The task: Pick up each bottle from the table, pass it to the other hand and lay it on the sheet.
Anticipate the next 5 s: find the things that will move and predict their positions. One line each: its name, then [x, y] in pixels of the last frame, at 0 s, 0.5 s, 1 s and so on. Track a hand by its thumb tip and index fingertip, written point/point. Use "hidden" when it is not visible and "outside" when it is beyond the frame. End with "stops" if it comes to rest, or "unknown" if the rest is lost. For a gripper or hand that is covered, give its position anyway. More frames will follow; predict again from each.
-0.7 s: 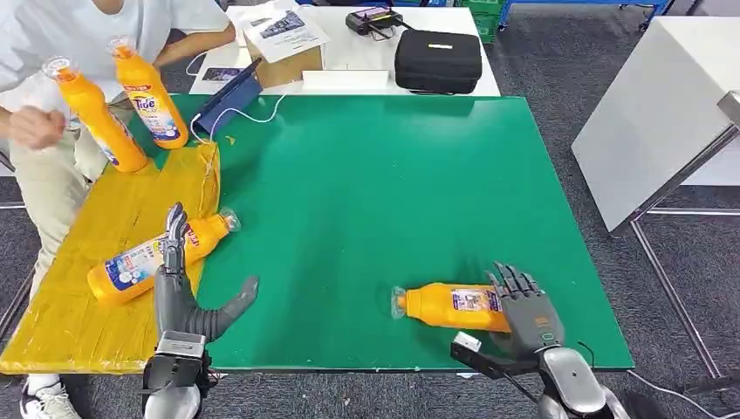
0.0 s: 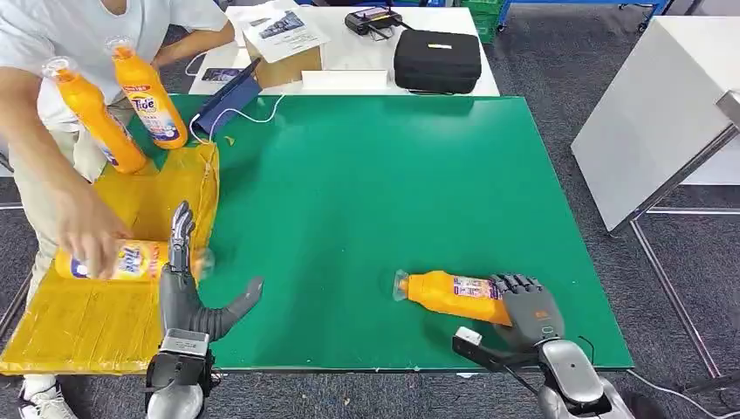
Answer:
orange detergent bottle: [460, 297] [429, 255] [399, 228] [370, 227] [338, 239] [307, 251] [301, 256] [299, 258] [298, 259] [280, 246] [263, 233]
orange detergent bottle: [128, 260] [115, 135] [118, 62] [137, 68] stops
left robot hand: [259, 281]/[186, 204] [311, 299]/[270, 215] [344, 308]/[325, 222] [347, 304]/[332, 222] [344, 300]/[330, 219] [341, 297]/[327, 217] [334, 296]/[320, 215] [331, 294]/[316, 214] [330, 291]/[326, 240] [301, 276]/[294, 225] [273, 261]/[261, 211]
right robot hand: [494, 324]/[495, 278] [453, 290]/[464, 242] [414, 268]/[434, 220] [382, 266]/[404, 219] [356, 274]/[371, 230] [330, 283]/[338, 241] [324, 287]/[333, 248] [324, 289]/[334, 250] [323, 291]/[333, 251] [334, 292]/[356, 237] [346, 293]/[379, 222]
human hand on the left: [126, 236]/[109, 273] [120, 141]/[121, 166] [118, 81]/[130, 97] [130, 74]/[140, 87] [164, 71]/[173, 82] [198, 69]/[207, 76] [207, 69]/[220, 74] stops

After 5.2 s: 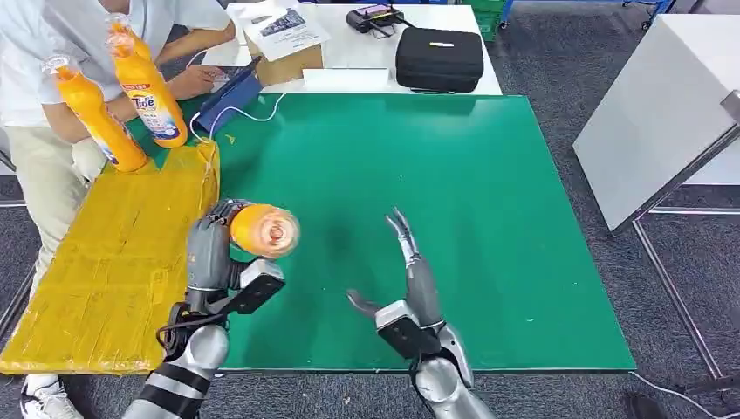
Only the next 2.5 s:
orange detergent bottle: [256, 228] [180, 231] [162, 248] [179, 226] stops
left robot hand: [261, 255]/[249, 205] [198, 248]/[195, 208] [183, 263]/[180, 223] [188, 266]/[188, 209] [231, 263]/[191, 205] [247, 306]/[213, 239]
right robot hand: [350, 294]/[388, 216] [390, 266]/[444, 190] [385, 266]/[441, 188] [380, 268]/[436, 188] [382, 286]/[433, 207] [400, 308]/[449, 233]
human hand on the left: [210, 73]/[223, 73] [207, 69]/[217, 72] [207, 69]/[217, 73] [208, 71]/[222, 72] [204, 69]/[216, 72] [200, 66]/[207, 73]

